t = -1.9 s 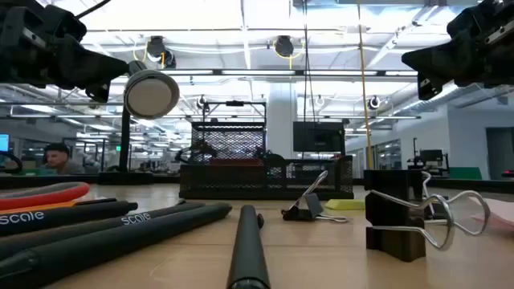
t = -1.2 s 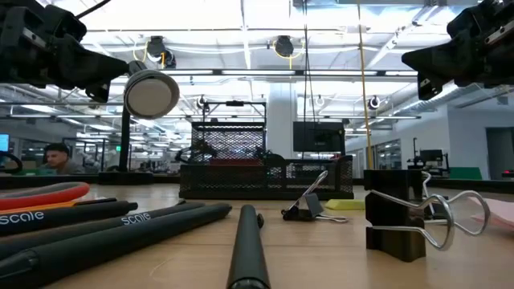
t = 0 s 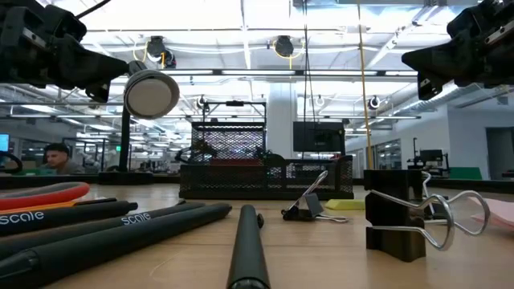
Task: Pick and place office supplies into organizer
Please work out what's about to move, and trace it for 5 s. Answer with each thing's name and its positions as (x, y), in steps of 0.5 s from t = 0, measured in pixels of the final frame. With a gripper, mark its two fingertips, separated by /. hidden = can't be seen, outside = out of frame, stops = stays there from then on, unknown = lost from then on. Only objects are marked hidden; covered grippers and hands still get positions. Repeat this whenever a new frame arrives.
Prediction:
robot's left gripper: (129, 67)/(126, 65) (129, 67)/(126, 65) (129, 67)/(126, 65) (129, 67)/(126, 65) (129, 67)/(126, 65) (129, 66)/(126, 64) (130, 41)/(127, 37) (134, 43)/(132, 42) stops
robot's right gripper: (404, 62)/(404, 62) (404, 62)/(404, 62) (404, 62)/(404, 62) (404, 62)/(404, 62) (404, 62)/(404, 62) (404, 62)/(404, 62) (404, 62)/(404, 62) (384, 55)/(378, 63) (368, 10)/(355, 27) (377, 55)/(361, 74) (405, 113)/(392, 136)

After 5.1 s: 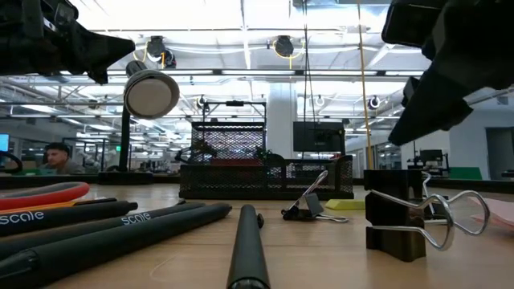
small black binder clip: (426, 205) (426, 205) (428, 205) (431, 205) (417, 191) (392, 169) (345, 142) (263, 109) (228, 121) (229, 149) (234, 166)
robot's left gripper: (135, 45)/(133, 43) (135, 44)/(133, 42) (135, 44)/(133, 42) (135, 44)/(133, 42) (135, 44)/(133, 42) (135, 44)/(133, 42) (135, 45)/(133, 43) (135, 50)/(134, 48) (137, 55)/(135, 54) stops
robot's right gripper: (406, 120)/(393, 142) (428, 171)/(413, 188) (409, 184)/(398, 200) (445, 200)/(432, 214) (419, 196)/(412, 206) (401, 192)/(400, 193) (331, 48)/(330, 49) (245, 41)/(245, 41) (233, 119)/(233, 119) (230, 141)/(230, 141) (237, 153)/(237, 153)

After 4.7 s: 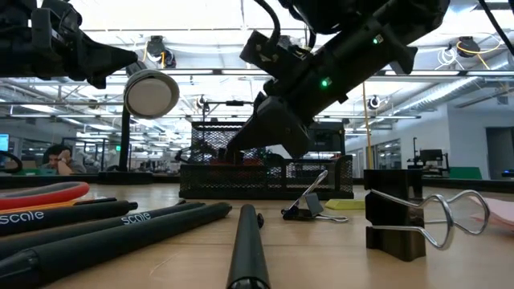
small black binder clip: (230, 157) (236, 172) (240, 184) stops
black and gray binder clip: (310, 205) (310, 205) (310, 205) (310, 205) (310, 205) (310, 205) (310, 205) (310, 205) (310, 205) (292, 164) (253, 64)
robot's right gripper: (233, 146)/(233, 146) (236, 157)/(236, 157) (236, 159)/(237, 158) (235, 132)/(236, 129) (284, 108)/(270, 95) (332, 137)/(299, 120) (330, 152)/(302, 135) (316, 178)/(293, 159) (317, 186)/(308, 179) (293, 137)/(293, 137) (265, 33)/(265, 33)

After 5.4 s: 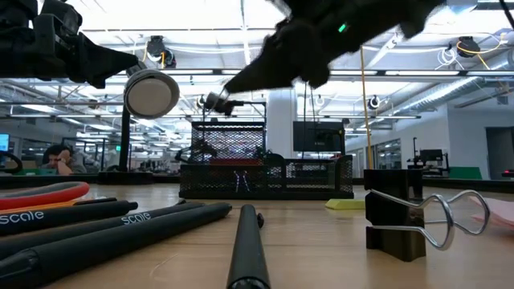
black and gray binder clip: (220, 104) (218, 157) (217, 176) (215, 185) stops
robot's right gripper: (228, 89)/(228, 89) (228, 143)/(228, 143) (228, 152)/(228, 151) (224, 140)/(227, 137) (265, 63)/(263, 66) outside/(404, 22) (512, 103)/(438, 137) (470, 196)/(420, 201) (450, 193)/(405, 198) (455, 238)/(405, 230) (427, 233)/(407, 229)

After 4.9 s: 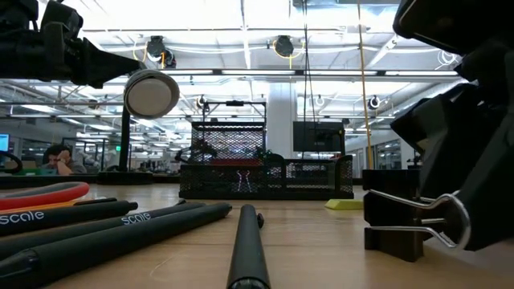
large black binder clip: (411, 216) (364, 125) (271, 34) (221, 89) (226, 121) (231, 154) (234, 174) stops
robot's right gripper: (435, 235)/(406, 229) (385, 165)/(385, 165) (266, 27)/(266, 27) (230, 106)/(230, 106) (238, 153)/(238, 153) (238, 156)/(238, 156) (237, 144)/(238, 141) (289, 90)/(281, 93) (349, 168)/(334, 168) (360, 187)/(341, 186) (359, 211)/(342, 205)

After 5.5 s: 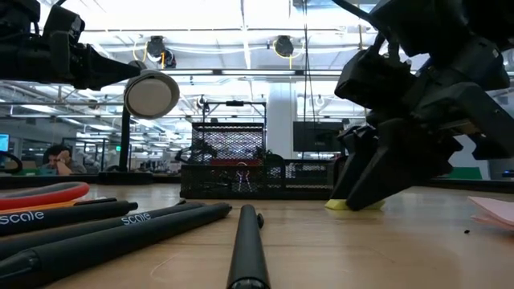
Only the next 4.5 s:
yellow eraser: (355, 204) (324, 157) (292, 111) (266, 105) (244, 127) (222, 149) (229, 156) (227, 167) (226, 179) (226, 179)
robot's right gripper: (361, 222)/(347, 217) (342, 205)/(337, 204) (292, 123)/(287, 126) (226, 52)/(224, 55) (205, 110)/(206, 110) (215, 143)/(217, 142) (221, 150)/(223, 148) (221, 151)/(224, 149) (215, 138)/(218, 136) (239, 71)/(240, 71)

